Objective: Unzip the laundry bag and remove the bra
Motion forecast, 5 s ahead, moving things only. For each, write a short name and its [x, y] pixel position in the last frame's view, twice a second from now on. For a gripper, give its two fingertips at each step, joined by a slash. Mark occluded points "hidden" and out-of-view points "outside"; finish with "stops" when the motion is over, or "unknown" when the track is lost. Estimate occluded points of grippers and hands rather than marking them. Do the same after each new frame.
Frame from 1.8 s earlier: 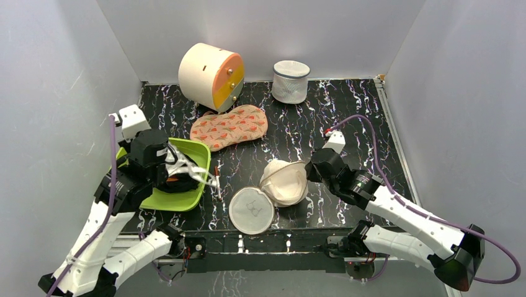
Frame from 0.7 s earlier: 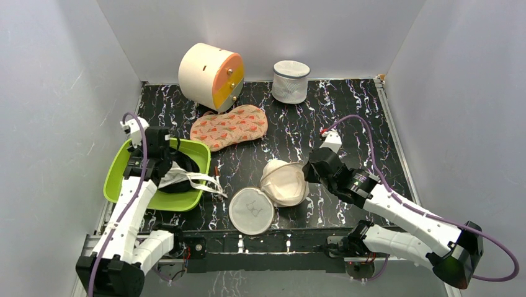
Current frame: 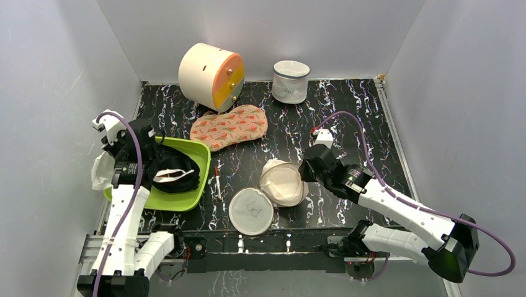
white bra with straps: [127, 171] [166, 174] [165, 173] [160, 171] [153, 169] stops
robot's left gripper: [110, 152]/[110, 152] [137, 158]/[137, 158] [132, 171]/[148, 157] [151, 147]/[171, 132] [234, 159]/[243, 162] [280, 185]/[285, 186] [292, 179]/[297, 180] [296, 177]/[302, 178] [299, 178]/[299, 178] [294, 180]/[294, 180] [289, 177]/[289, 177]

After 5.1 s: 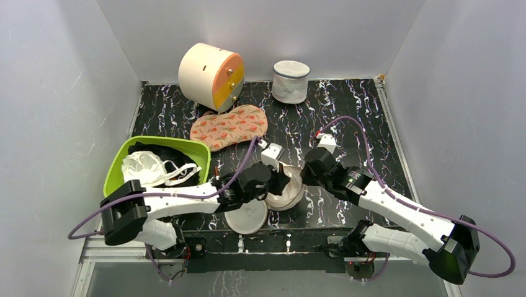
round white mesh laundry bag with lid: [265, 198] [277, 189] [278, 173] [272, 184] [267, 188] stops
plain white fabric garment: [283, 185] [290, 178] [286, 165] [288, 171] [287, 165] [277, 131] [252, 89] [175, 139] [120, 144] [109, 162] [139, 167]
robot's left gripper: [290, 178]/[290, 178] [290, 159]/[290, 159] [286, 141]/[286, 141] [296, 169]/[296, 169] [300, 151]/[300, 151] [290, 96]/[290, 96] [226, 61]/[226, 61] [130, 93]/[130, 93] [83, 134]/[83, 134] [116, 143]/[116, 143] [170, 151]/[170, 151]

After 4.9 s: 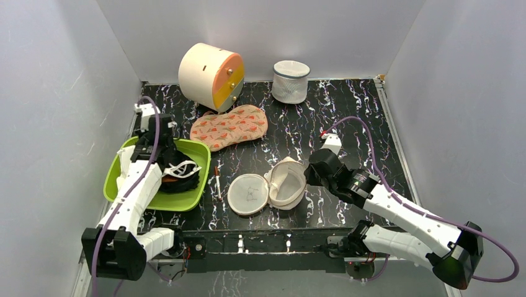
plain white fabric garment: [134, 167] [155, 167] [164, 171] [167, 173] [169, 175] stops
robot's left gripper: [143, 147]/[143, 147] [184, 158]/[184, 158] [199, 168]/[199, 168] [198, 172]/[199, 172] [190, 158]/[215, 155] [216, 132]/[239, 138] [183, 79]/[211, 77] [176, 92]/[204, 92] stops
robot's right gripper: [306, 172]/[306, 172] [306, 172]/[306, 172] [307, 172]/[307, 172] [308, 171]/[308, 171] [309, 172]/[309, 172] [310, 168]/[322, 169] [284, 160]/[308, 152] [245, 214]/[253, 190] [240, 217]/[241, 200] [241, 205]/[242, 203] [250, 182]/[250, 182]

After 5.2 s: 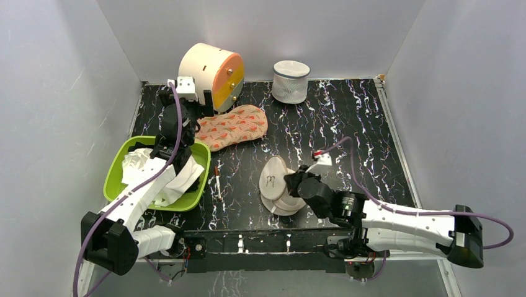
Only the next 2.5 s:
round white mesh laundry bag with lid: [282, 187] [286, 192] [290, 195] stops
robot's left gripper: [179, 94]/[206, 94] [181, 94]/[208, 95] [181, 94]/[208, 95] [189, 97]/[215, 98] [221, 105]/[244, 110] [176, 70]/[206, 72]
robot's right gripper: [286, 177]/[286, 177] [305, 195]/[305, 195] [306, 196]/[310, 198] [296, 173]/[316, 177] [336, 119]/[358, 128] [352, 85]/[380, 89]

